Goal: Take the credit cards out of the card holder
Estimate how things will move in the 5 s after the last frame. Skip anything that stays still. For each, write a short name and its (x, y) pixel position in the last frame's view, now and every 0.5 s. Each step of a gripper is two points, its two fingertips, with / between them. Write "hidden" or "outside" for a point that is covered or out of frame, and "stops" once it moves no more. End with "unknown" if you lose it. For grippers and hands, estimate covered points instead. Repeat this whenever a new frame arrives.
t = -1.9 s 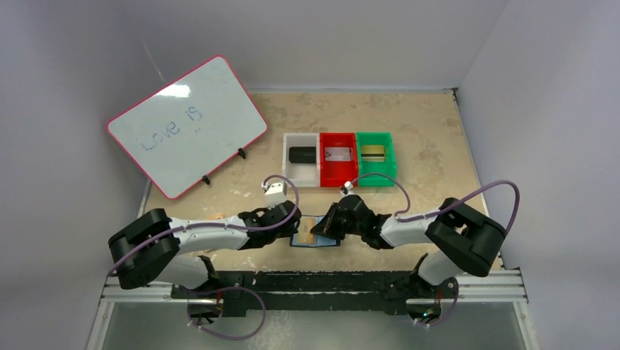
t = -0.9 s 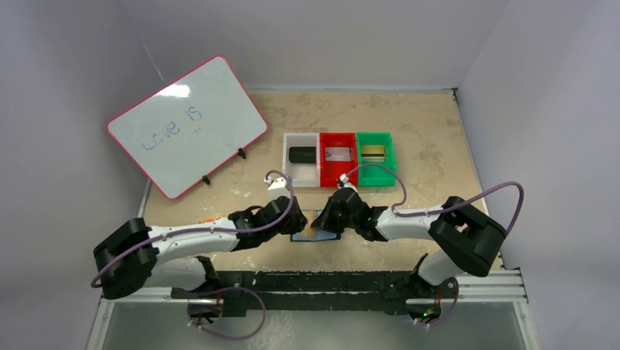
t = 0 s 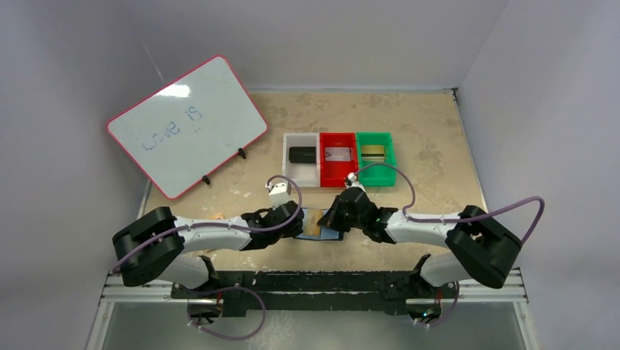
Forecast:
blue card holder: (319, 224) (319, 224) (318, 224) (317, 224) (316, 224) (316, 224) (315, 224) (313, 224) (310, 224) (306, 225) (304, 225)
robot's right gripper: (319, 222)/(319, 222) (322, 222)/(322, 222) (319, 224)/(319, 224) (319, 224)/(319, 224) (318, 224)/(318, 224) (320, 222)/(320, 222) (323, 223)/(323, 223) (325, 224)/(327, 225) (324, 221)/(325, 222) (313, 221)/(317, 223) (306, 222)/(306, 223)

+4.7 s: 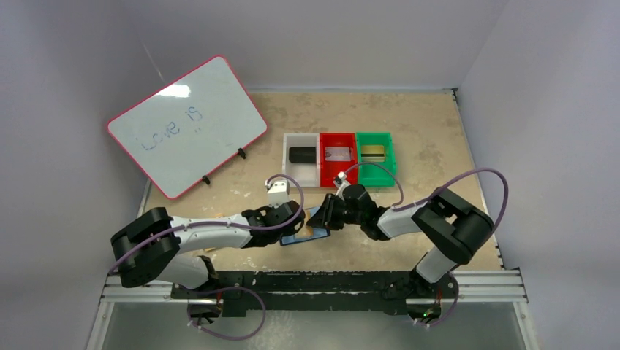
robot's right gripper: (307, 222)/(311, 223) (305, 222)/(306, 222) (302, 224)/(304, 224) (297, 218)/(298, 219) (295, 220)/(297, 221) (294, 220)/(294, 220) (299, 220)/(299, 220) (306, 216)/(306, 216) stops

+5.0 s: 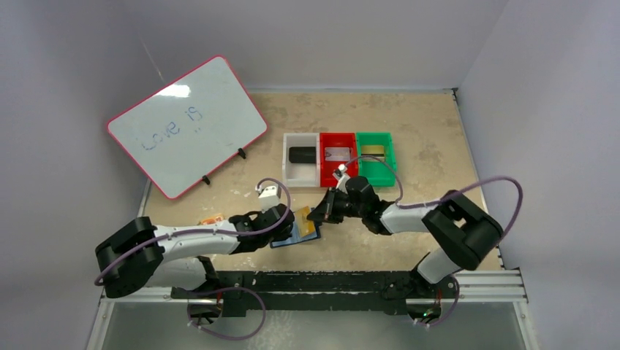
gold credit card: (304, 221) hidden hidden hidden (374, 156) (374, 156) hidden hidden hidden (373, 157) (372, 156)
robot's left gripper: (287, 228)/(289, 228) (278, 216)/(289, 214) (264, 197)/(283, 193) (254, 182)/(277, 177) (244, 177)/(268, 172) (238, 175)/(263, 169) (235, 176)/(260, 171) (235, 177)/(260, 171) (233, 178)/(259, 172) (232, 176)/(257, 170) (231, 175)/(256, 167)
robot's right gripper: (308, 217)/(308, 217) (329, 183)/(329, 183) (364, 154)/(364, 154) (378, 148)/(378, 148) (373, 144)/(373, 144) (371, 142)/(371, 141) (370, 149)/(370, 146) (369, 162)/(372, 144) (368, 148)/(375, 129) (370, 133)/(370, 133) (371, 161)/(371, 161)

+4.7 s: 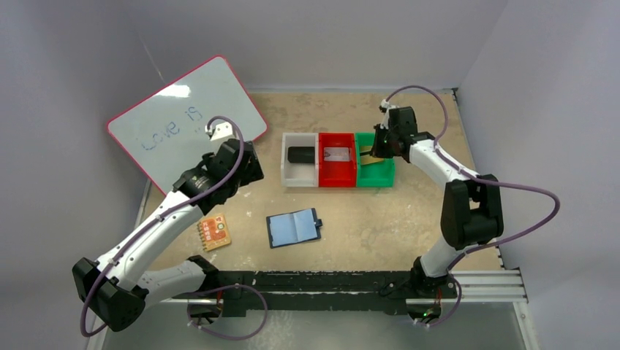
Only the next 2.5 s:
robot's left gripper: (231, 175)/(256, 167) (231, 175)/(256, 167) (230, 174)/(256, 165) (229, 174)/(255, 165) (222, 171)/(248, 162) (194, 155)/(221, 139)
robot's right gripper: (371, 153)/(371, 153) (370, 165)/(370, 165) (366, 165)/(366, 165) (366, 159)/(366, 159) (368, 149)/(369, 149) (391, 108)/(421, 113)

